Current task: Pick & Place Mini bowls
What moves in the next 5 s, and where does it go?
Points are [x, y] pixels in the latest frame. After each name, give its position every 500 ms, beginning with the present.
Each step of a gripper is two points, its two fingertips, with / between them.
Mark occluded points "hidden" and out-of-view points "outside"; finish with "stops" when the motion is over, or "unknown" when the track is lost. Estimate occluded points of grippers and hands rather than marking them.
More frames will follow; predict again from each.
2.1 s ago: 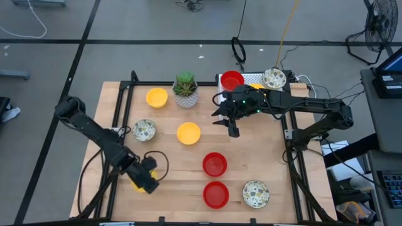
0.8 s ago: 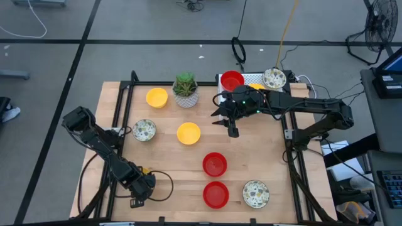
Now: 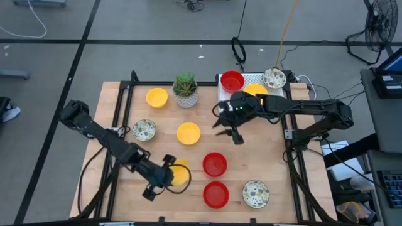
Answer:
yellow bowl: [177, 172] [190, 174] [192, 178] [192, 179] [192, 181] [192, 181] [192, 181] [193, 181] [192, 182] [192, 181] [195, 178]
robot's left gripper: [174, 186]/[174, 186] [182, 185]/[182, 186] [182, 186]/[181, 187] [180, 187]/[180, 187] [180, 186]/[179, 187] [180, 187]/[179, 187] [186, 185]/[181, 188] [190, 183]/[179, 190] [184, 187]/[181, 188] [184, 187]/[184, 187] [185, 185]/[184, 186]
robot's right gripper: [215, 136]/[213, 130] [214, 160]/[210, 154] [216, 164]/[211, 157] [208, 170]/[202, 165] [212, 178]/[206, 174] [207, 177]/[207, 177] [209, 180]/[209, 180] [208, 180]/[208, 180] stops

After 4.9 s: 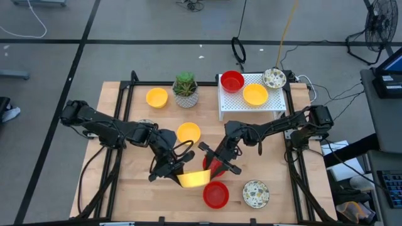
yellow bowl: [194, 178] [197, 178] [197, 174] [198, 171] [199, 168] [200, 164] [199, 164] [202, 165] [213, 161] [228, 114] [253, 89]
robot's left gripper: [185, 185]/[184, 186] [187, 184]/[185, 186] [193, 181]/[182, 189] [198, 175]/[184, 187] [201, 168]/[189, 183] [204, 165]/[192, 180] [205, 165]/[193, 180] [204, 166]/[192, 180] [209, 145]/[203, 162] [206, 119]/[208, 136] [203, 109]/[208, 126]
robot's right gripper: [210, 181]/[205, 178] [209, 181]/[209, 181] [208, 179]/[208, 179] [210, 174]/[210, 174] [210, 169]/[210, 169] [212, 167]/[212, 167] [210, 169]/[210, 169] [211, 170]/[211, 170] [222, 168]/[222, 168] [228, 126]/[228, 126] [246, 100]/[246, 100]

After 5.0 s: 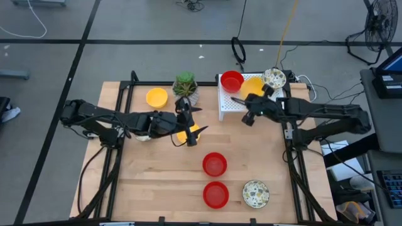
robot's right gripper: [246, 100]/[246, 100] [248, 98]/[248, 98] [250, 99]/[250, 99] [250, 101]/[250, 101] [249, 100]/[252, 96] [247, 102]/[250, 97] [241, 168]/[240, 164] [229, 173]/[227, 167] [224, 166]/[222, 160] [233, 149]/[234, 143] [252, 176]/[253, 170]

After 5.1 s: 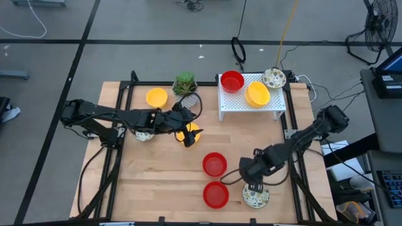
white patterned bowl: [256, 194] [256, 194] [254, 190] [254, 193] [255, 193] [252, 188] [246, 154] [253, 89] [263, 72] [269, 69] [269, 72]
robot's right gripper: [253, 178]/[254, 173] [253, 186]/[253, 181] [251, 188]/[251, 183] [247, 183]/[246, 178] [252, 184]/[251, 179] [251, 183]/[251, 182] [239, 140]/[239, 140] [260, 76]/[260, 76] [282, 60]/[282, 60] [278, 64]/[278, 64] [278, 68]/[279, 68]

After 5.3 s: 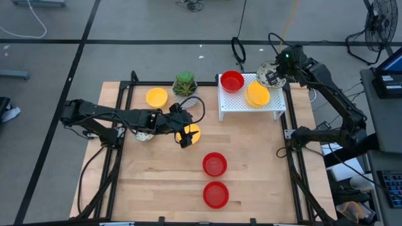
robot's left gripper: [194, 117]/[198, 131] [194, 117]/[198, 131] [193, 117]/[198, 131] [193, 117]/[198, 131] [193, 117]/[197, 131] [193, 117]/[197, 131] [193, 117]/[197, 131] [195, 131]/[197, 146] [188, 154]/[185, 169] [190, 154]/[189, 169] [190, 154]/[190, 169]
robot's right gripper: [278, 68]/[279, 68] [280, 67]/[280, 67] [281, 69]/[281, 69] [280, 69]/[281, 69] [279, 72]/[280, 72] [278, 71]/[280, 71] [278, 71]/[282, 69] [254, 82]/[256, 80] [230, 124]/[231, 120] [229, 157]/[228, 153] [225, 172]/[224, 167]

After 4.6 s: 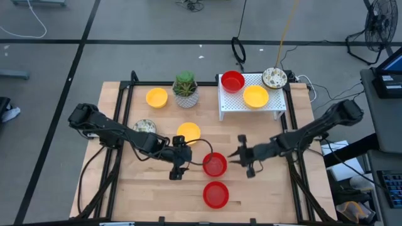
red bowl: [215, 164] [215, 164] [215, 164] [214, 161] [213, 153] [211, 144] [217, 118] [227, 88] [232, 78] stops
robot's left gripper: [190, 154]/[189, 169] [192, 155]/[192, 170] [206, 164]/[199, 177] [209, 161]/[202, 173] [205, 163]/[203, 166] [209, 158]/[209, 158] [218, 130]/[218, 130] [228, 101]/[228, 101] [236, 90]/[236, 90] stops
robot's right gripper: [229, 162]/[228, 158] [227, 171]/[225, 167] [229, 170]/[227, 165] [229, 169]/[227, 164] [228, 169]/[227, 164] [227, 166]/[226, 161] [225, 157]/[225, 152] [226, 147]/[226, 142] stops

